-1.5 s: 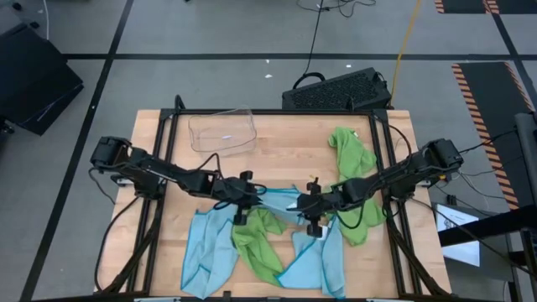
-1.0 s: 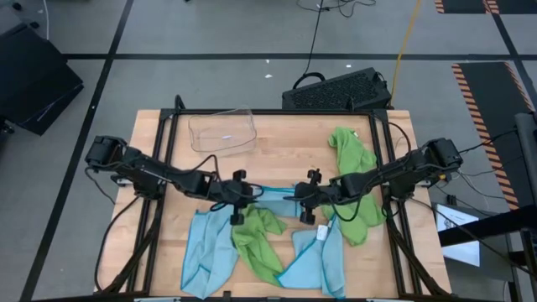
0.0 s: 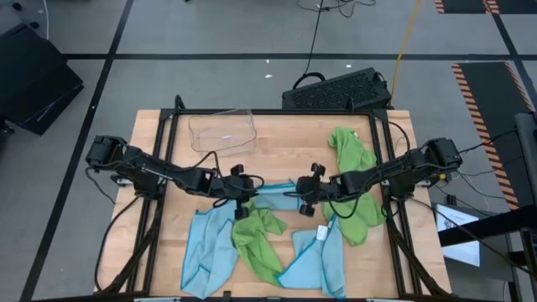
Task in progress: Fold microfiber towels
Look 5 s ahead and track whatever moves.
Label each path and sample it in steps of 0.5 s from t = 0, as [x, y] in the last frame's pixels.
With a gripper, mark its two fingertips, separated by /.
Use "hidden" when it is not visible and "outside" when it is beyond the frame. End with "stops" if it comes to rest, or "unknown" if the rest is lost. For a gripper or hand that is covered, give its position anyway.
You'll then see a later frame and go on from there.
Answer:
robot's left gripper: [258, 193]/[258, 194] [256, 191]/[257, 195] [260, 187]/[261, 195] [267, 191]/[268, 198] [285, 200]/[285, 210] [288, 202]/[288, 212] [286, 200]/[285, 210] [282, 198]/[283, 204] stops
robot's right gripper: [296, 189]/[298, 186] [295, 186]/[300, 175] [296, 198]/[298, 188] [298, 196]/[298, 190] [296, 198]/[296, 192] [296, 196]/[297, 191] [297, 197]/[297, 192] [298, 199]/[298, 194] [300, 205]/[299, 198] [297, 211]/[295, 197] [293, 200]/[293, 195]

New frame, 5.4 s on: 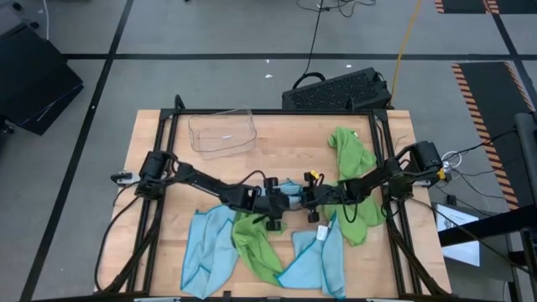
folded blue microfiber towel: [282, 194] [279, 193] [275, 189] [265, 169] [249, 138] [237, 124] [234, 124] [236, 125] [237, 126] stops
robot's left gripper: [285, 197]/[286, 207] [285, 191]/[286, 205] [281, 191]/[281, 192] [259, 166]/[260, 168] [237, 128]/[238, 129] [229, 118]/[229, 119] [226, 118]/[227, 119] [226, 115]/[227, 115] [230, 122]/[230, 125] stops
robot's right gripper: [292, 198]/[292, 196] [292, 197]/[292, 196] [291, 198]/[291, 195] [298, 200]/[298, 194] [300, 199]/[300, 193] [300, 199]/[300, 193] [299, 199]/[299, 193] [298, 198]/[298, 192] [298, 198]/[298, 192] [298, 198]/[298, 192] [285, 187]/[286, 178]

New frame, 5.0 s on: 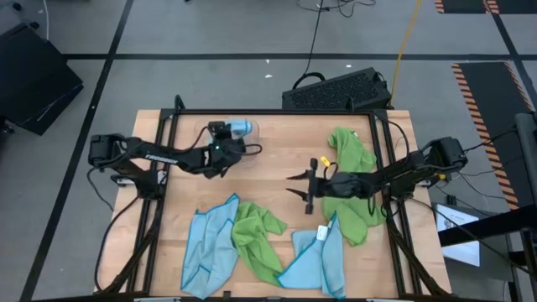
folded blue microfiber towel: [238, 130] [245, 155] [253, 176] [253, 183] [258, 189] [257, 187] [256, 187] [257, 186] [257, 186] [253, 186] [252, 185]
robot's left gripper: [231, 124]/[231, 125] [238, 151]/[239, 152] [245, 170]/[246, 171] [248, 176]/[248, 177] [253, 183]/[253, 184] [251, 182]/[251, 183] [251, 181]/[251, 182] [253, 182]/[254, 183] [250, 179]/[251, 180] [249, 178]/[249, 180] [246, 176]/[247, 177]
robot's right gripper: [285, 187]/[286, 178] [281, 186]/[284, 169] [267, 207]/[268, 187] [252, 207]/[258, 184] [252, 197]/[258, 175] [258, 187]/[262, 175] [256, 191]/[260, 179] [258, 190]/[261, 178] [262, 185]/[263, 178] [260, 188]/[260, 186] [260, 195]/[264, 182]

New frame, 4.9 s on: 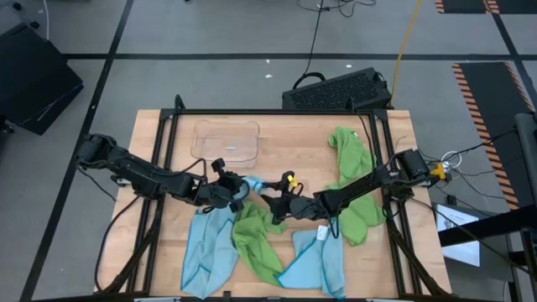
folded blue microfiber towel: [252, 186] [252, 182] [253, 184] [253, 185] [256, 189] [260, 190] [262, 189] [249, 165] [234, 137] [229, 134] [228, 138]
robot's left gripper: [247, 177]/[247, 178] [248, 174]/[249, 174] [251, 179]/[251, 179] [248, 179]/[248, 180] [248, 187]/[249, 190] [248, 191]/[249, 194] [244, 189]/[244, 192] [235, 166]/[235, 167] [218, 131]/[218, 132] [208, 131]/[209, 132] [208, 133]/[208, 134]
robot's right gripper: [261, 194]/[263, 183] [253, 192]/[262, 173] [254, 181]/[260, 169] [257, 181]/[258, 181] [259, 188]/[259, 187] [261, 189]/[261, 188] [263, 190]/[263, 189] [256, 166]/[256, 165] [241, 130]/[241, 129] [235, 129]/[235, 129] [234, 135]/[234, 134]

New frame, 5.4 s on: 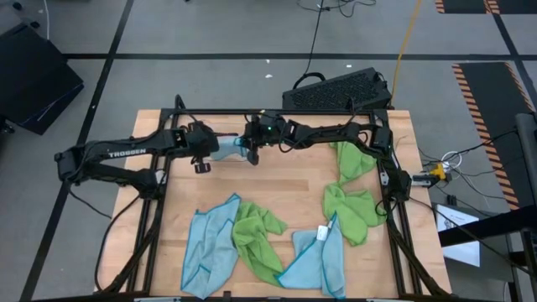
robot's left gripper: [209, 147]/[209, 148] [212, 140]/[212, 141] [213, 151]/[213, 151] [214, 148]/[214, 149] [215, 137]/[216, 141] [218, 124]/[222, 132] [236, 128]/[237, 133] [247, 132]/[247, 133] [244, 139]/[244, 139] [250, 137]/[251, 139] [250, 141]/[251, 143]
robot's right gripper: [235, 141]/[235, 141] [237, 132]/[237, 132] [238, 142]/[239, 142] [239, 143]/[241, 141] [239, 143]/[242, 138] [243, 134]/[246, 129] [262, 137]/[265, 130] [283, 140]/[286, 134] [288, 140]/[291, 133] stops

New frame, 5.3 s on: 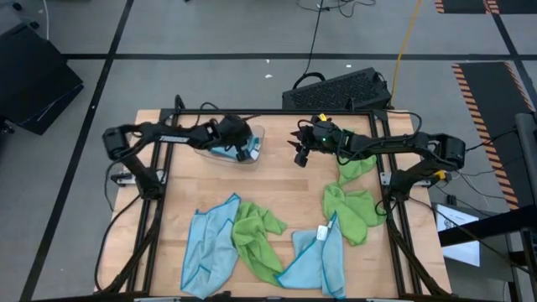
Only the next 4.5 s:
robot's left gripper: [249, 136]/[249, 138] [230, 138]/[231, 139] [232, 171]/[233, 172] [237, 206]/[238, 207] [250, 223]/[252, 231] [258, 233]/[259, 242] [256, 235]/[257, 244] [252, 232]/[254, 246] [253, 231]/[254, 236] [260, 226]/[260, 226]
robot's right gripper: [288, 141]/[291, 134] [290, 152]/[293, 146] [287, 183]/[288, 175] [288, 198]/[288, 191] [291, 215]/[291, 207] [296, 224]/[295, 216] stops

